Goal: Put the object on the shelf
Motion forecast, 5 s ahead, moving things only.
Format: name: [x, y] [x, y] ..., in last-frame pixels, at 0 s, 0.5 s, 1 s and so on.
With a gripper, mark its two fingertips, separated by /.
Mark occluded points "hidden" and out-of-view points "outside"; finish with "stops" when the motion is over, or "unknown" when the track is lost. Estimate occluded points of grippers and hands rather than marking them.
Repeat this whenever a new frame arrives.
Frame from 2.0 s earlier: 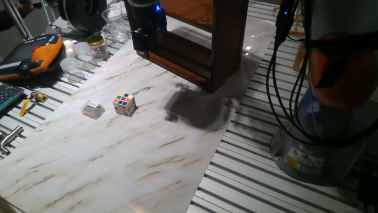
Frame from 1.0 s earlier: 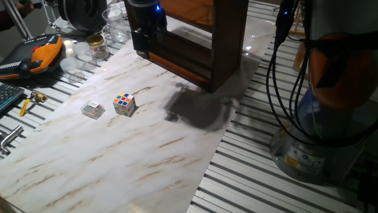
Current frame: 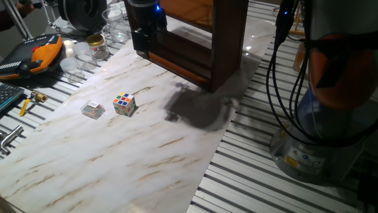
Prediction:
gripper: [146, 57]/[160, 42] [149, 56]/[158, 45] [152, 54]/[156, 50] [154, 52]/[154, 52] [154, 53]/[154, 53] [152, 58]/[152, 58] [150, 65]/[150, 65] [144, 69]/[144, 69] [138, 73]/[138, 73] [134, 79]/[134, 79] [131, 80]/[131, 80]

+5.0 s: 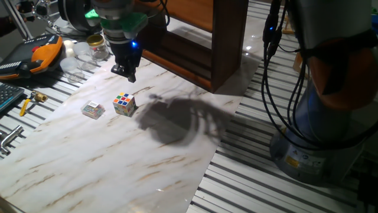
gripper: [131, 80]/[131, 80] [132, 81]/[132, 81] [132, 81]/[132, 81] [132, 81]/[132, 81] [131, 81]/[131, 81] [126, 86]/[130, 81] [121, 92]/[131, 80] [118, 98]/[132, 82] [116, 103]/[130, 87] stops

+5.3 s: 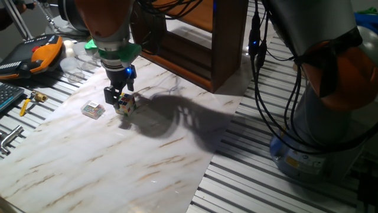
Rubik's cube: [125, 105] [125, 105] [125, 105] [125, 105] [125, 104] [125, 98] [127, 86] [131, 77] [133, 76] stops
gripper: [116, 105]/[129, 90] [116, 108]/[129, 93] [118, 108]/[128, 96] [119, 106]/[127, 96] [119, 105]/[127, 96] [120, 99]/[128, 89] [122, 85]/[130, 75] [126, 77]/[136, 68] stops

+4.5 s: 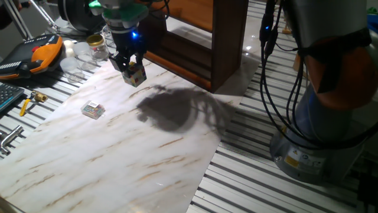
Rubik's cube: [134, 75] [134, 75] [135, 62] [140, 50] [143, 46] [144, 45] [144, 45] [145, 44] [147, 31] [148, 20] [149, 10]
gripper: [128, 75]/[138, 66] [128, 75]/[138, 66] [129, 63]/[139, 54] [134, 50]/[144, 42] [139, 45]/[148, 37] [138, 45]/[149, 36] [138, 45]/[149, 36] [139, 44]/[149, 35] [141, 33]/[151, 24] [144, 19]/[154, 10] [146, 9]/[155, 0]

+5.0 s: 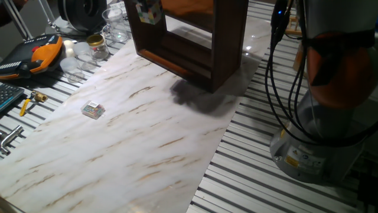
Rubik's cube: [149, 10] [151, 6] [153, 3] [154, 2] [153, 2] [160, 1] [169, 1] [178, 1] [185, 1] [188, 1] [191, 1]
gripper: [146, 9]/[155, 0] [148, 4]/outside [150, 1]/outside [149, 1]/outside [149, 1]/outside outside outside outside [183, 0]/outside [187, 1]/outside outside

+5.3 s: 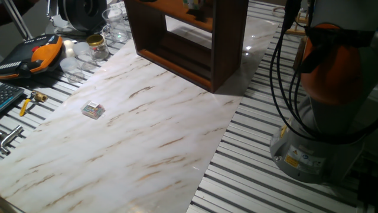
gripper: outside outside outside outside outside outside outside [161, 6]/[163, 4] [152, 19]/[152, 19] [149, 35]/[149, 35] [148, 49]/[148, 49]

